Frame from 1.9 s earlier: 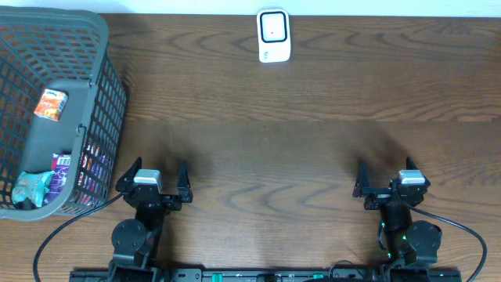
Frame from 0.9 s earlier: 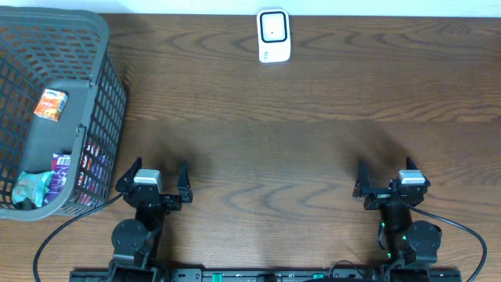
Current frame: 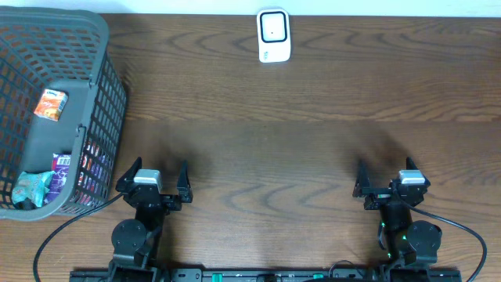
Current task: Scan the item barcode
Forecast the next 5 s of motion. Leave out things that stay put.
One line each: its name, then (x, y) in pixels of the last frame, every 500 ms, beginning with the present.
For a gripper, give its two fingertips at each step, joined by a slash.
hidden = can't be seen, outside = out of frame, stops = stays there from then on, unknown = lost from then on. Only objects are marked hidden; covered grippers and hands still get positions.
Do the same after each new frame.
robot's left gripper: (142, 158)/(184, 162) (142, 158)/(184, 162) (152, 158)/(191, 164) (187, 160)/(206, 196) (111, 101)/(166, 139) outside/(15, 1) outside/(0, 62) outside/(33, 108) (26, 162)/(64, 138) (58, 176)/(90, 157) (76, 170)/(92, 161)

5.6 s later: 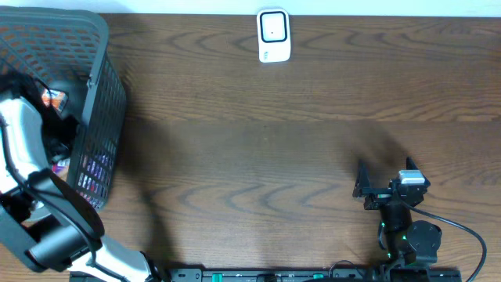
red candy bar: (69, 159) (59, 92) (175, 57) (270, 109) (284, 127) stops
robot's left gripper: (80, 154)/(81, 153) outside (216, 43)/(217, 43) (284, 90)/(285, 90) (285, 108)/(291, 105) (268, 101)/(298, 98) (99, 9)/outside (7, 119)/(48, 88) (49, 163)/(77, 132) (72, 180)/(94, 150) (81, 169)/(83, 168)

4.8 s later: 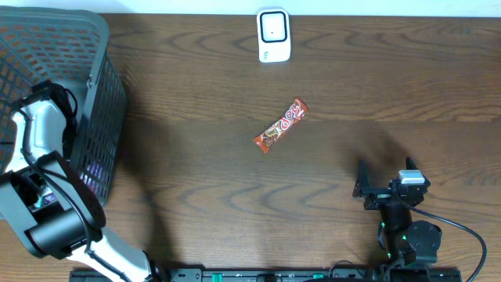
purple packet: (74, 174) (49, 107) (117, 48) (223, 75) (304, 138) (319, 153) stops
teal packet: (38, 190) (46, 181) hidden hidden (51, 175) (51, 175) (51, 175) (51, 175) (51, 175) (48, 172) (44, 140)
robot's left gripper: (80, 173)/(81, 171) (60, 101)/(61, 99) (75, 30)/(77, 29) (276, 88)/(278, 89) (308, 136)/(311, 139) (292, 96)/(315, 109) (43, 31)/(95, 16) (16, 159)/(43, 123) (35, 179)/(60, 149) (58, 177)/(62, 173) (46, 146)/(48, 143)

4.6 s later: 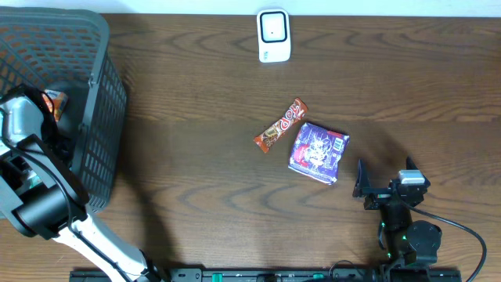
teal packet: (47, 172) (44, 132) (165, 83) (255, 99) (278, 141) (275, 154) stops
robot's left gripper: (59, 177)/(61, 176) (31, 123)/(32, 120) (138, 48)/(141, 46) (271, 108)/(274, 109) (279, 131)/(294, 139) (203, 33)/(240, 41) outside/(42, 35) (19, 94)/(60, 90) (41, 96)/(72, 100) (43, 103)/(72, 106) (52, 106)/(55, 106)

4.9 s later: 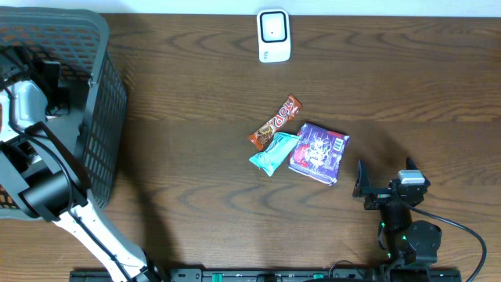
small orange pack: hidden (8, 2) (180, 21) (276, 107) (261, 111) (250, 115) stops
robot's left gripper: (52, 106)/(58, 106) (12, 23)/(16, 22) (180, 20)/(183, 20) (277, 110)/(279, 110) (263, 122)/(275, 126) (220, 87)/(261, 94) (147, 138)/(195, 139) (149, 144)/(195, 145) stops
robot's right gripper: (361, 161)/(404, 159) (361, 161)/(404, 159) (361, 161)/(404, 159) (361, 161)/(404, 159) (361, 161)/(404, 159) (361, 161)/(404, 159) (361, 161)/(404, 159) (364, 160)/(408, 159) (325, 186)/(347, 164) (339, 170)/(368, 150) (336, 147)/(370, 147)

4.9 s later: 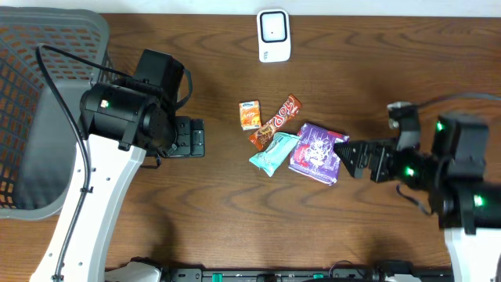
purple packet: (319, 153) (322, 154) (326, 154) (330, 155) (348, 152) (367, 149) (385, 146) (386, 146) (386, 147) (378, 143) (364, 135)
robot's right gripper: (335, 147)/(368, 145) (332, 153)/(358, 161) (327, 158)/(339, 162) (345, 158)/(345, 158) (408, 139)/(408, 139) (370, 138)/(399, 143) (375, 148)/(400, 154) (375, 146)/(399, 151) (366, 122)/(393, 127) (364, 143)/(389, 147) (363, 143)/(363, 143)

